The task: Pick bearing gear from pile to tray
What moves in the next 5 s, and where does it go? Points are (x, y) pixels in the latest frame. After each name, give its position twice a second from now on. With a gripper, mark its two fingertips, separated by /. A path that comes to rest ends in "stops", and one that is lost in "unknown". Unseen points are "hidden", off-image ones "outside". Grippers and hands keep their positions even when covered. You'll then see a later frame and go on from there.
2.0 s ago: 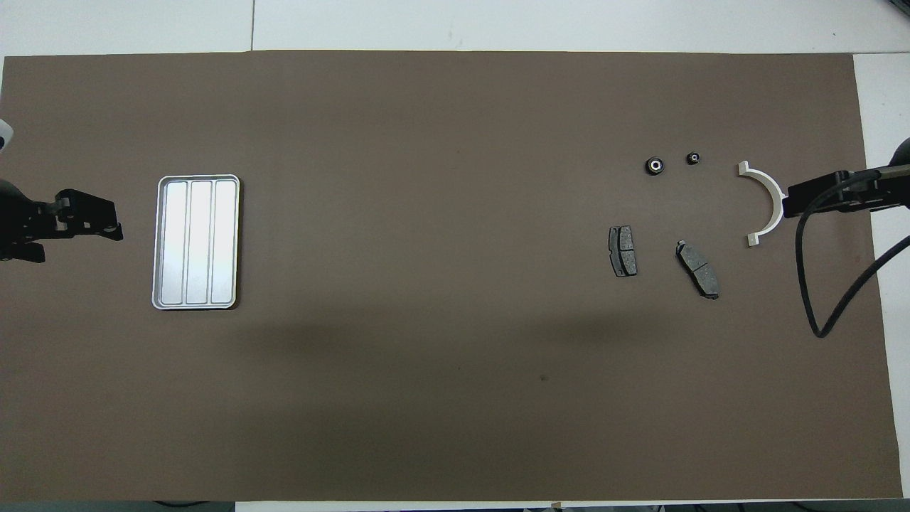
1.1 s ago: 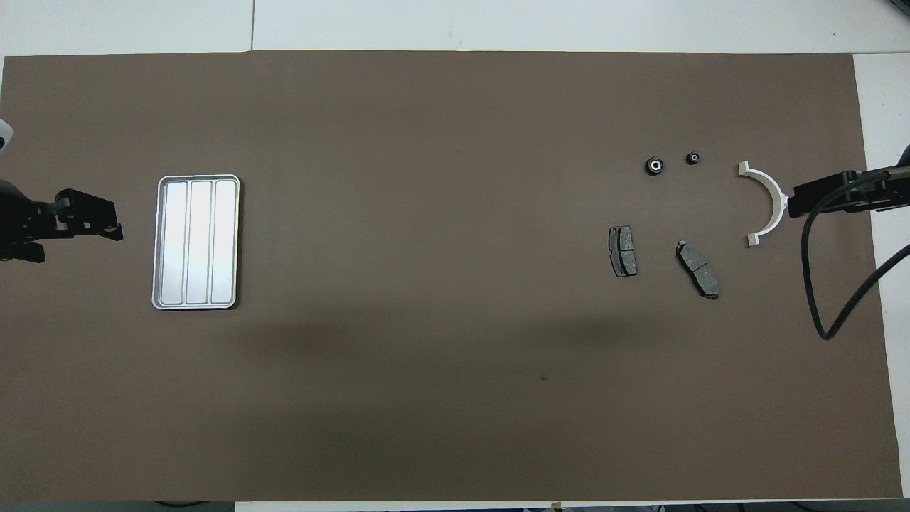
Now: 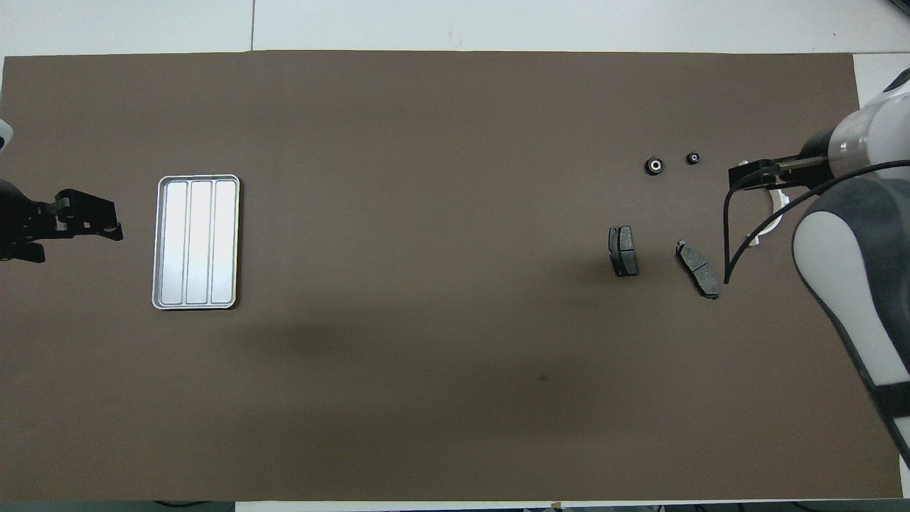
robot's right gripper: (781, 181)/(719, 186) (725, 180)/(673, 184) (700, 180)/(651, 183) (690, 173)/(641, 174) (684, 172)/(636, 170) (675, 176)/(628, 173) (680, 170)/(632, 167) (678, 168)/(631, 165) (669, 166)/(640, 164) (668, 164)/(650, 163) (672, 168)/(653, 167)

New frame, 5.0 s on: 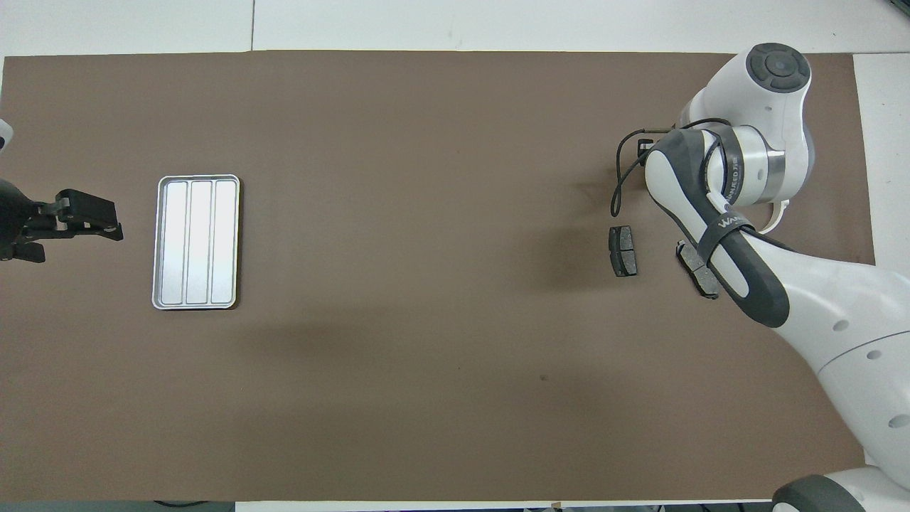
robot's right gripper: (670, 169)/(652, 168) (645, 179)/(621, 175) (512, 228)/(490, 218) (435, 252)/(417, 240) (407, 256)/(391, 245) (413, 253)/(398, 242) (414, 253)/(399, 243) (442, 261)/(403, 233) (550, 187)/(492, 170) (724, 128)/(662, 134) (738, 140)/(684, 148)

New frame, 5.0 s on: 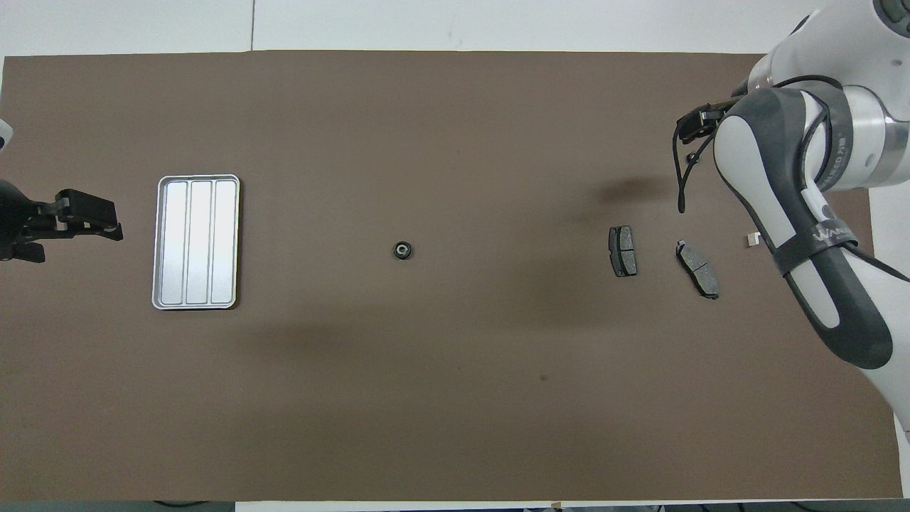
larger black bearing gear: (402, 250) (402, 250) (402, 250) (402, 250) hidden hidden hidden hidden hidden hidden (216, 247)
robot's left gripper: (112, 231)/(38, 252) (112, 231)/(38, 252) (191, 217)/(121, 241) (370, 214)/(316, 239) (422, 239)/(376, 258) (422, 237)/(378, 256) (419, 239)/(382, 256) (416, 242)/(385, 256) (405, 244)/(389, 252) (327, 232)/(308, 239) (214, 251)/(194, 253)
robot's right gripper: (740, 137)/(685, 146) (736, 154)/(686, 160) (719, 159)/(672, 163) (714, 162)/(671, 165) (712, 162)/(678, 165) (708, 158)/(688, 159) (705, 158)/(693, 159) (710, 153)/(698, 154) (731, 159)/(716, 161) (699, 191)/(680, 190) (579, 232)/(561, 225)

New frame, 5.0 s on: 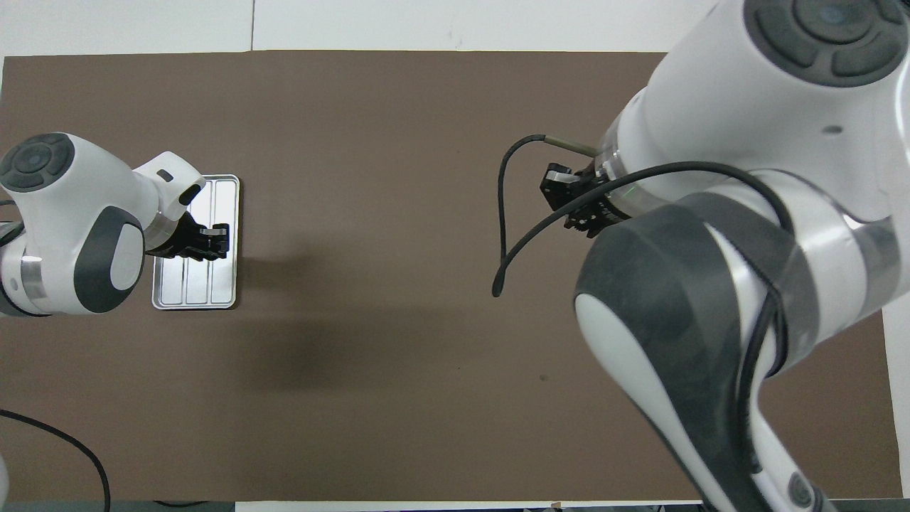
larger black bearing gear: (219, 246) (195, 255) (195, 267) (196, 272) (196, 273) (196, 273) hidden hidden (196, 273) stops
robot's left gripper: (219, 250)/(200, 252) (192, 260)/(173, 262) (198, 271)/(179, 273) (200, 271)/(182, 273) (206, 270)/(177, 273) (240, 239)/(203, 249) (332, 229)/(302, 244) (417, 239)/(393, 253) (415, 242)/(392, 254) (417, 247)/(397, 257) (406, 251)/(396, 257)
robot's right gripper: (591, 228)/(574, 221) (456, 266)/(441, 257) (428, 264)/(416, 257) (414, 262)/(404, 256) (417, 261)/(407, 254) (434, 262)/(405, 243) (521, 205)/(465, 181) (723, 142)/(652, 148) (782, 137)/(711, 151) (792, 138)/(719, 152) (834, 154)/(752, 169)

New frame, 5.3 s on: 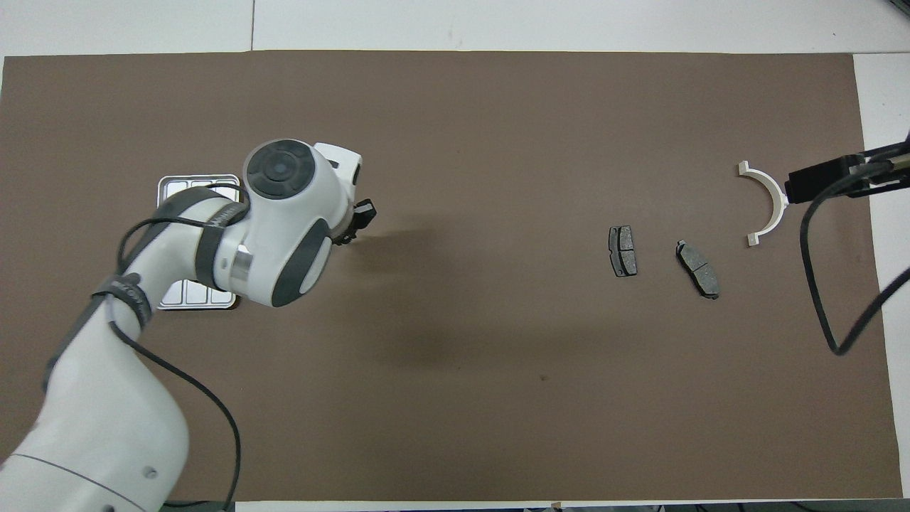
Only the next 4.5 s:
robot's left gripper: (345, 230)/(333, 236) (185, 208)/(172, 211) (200, 217)/(187, 220) (200, 218)/(187, 221) (201, 219)/(190, 222) (209, 208)/(162, 221) (156, 222)/(94, 239) (128, 251)/(57, 269) (128, 244)/(58, 261) (123, 223)/(52, 236)
robot's right gripper: (885, 175)/(792, 191) (881, 200)/(790, 218) (850, 212)/(769, 226) (856, 207)/(774, 220) stops

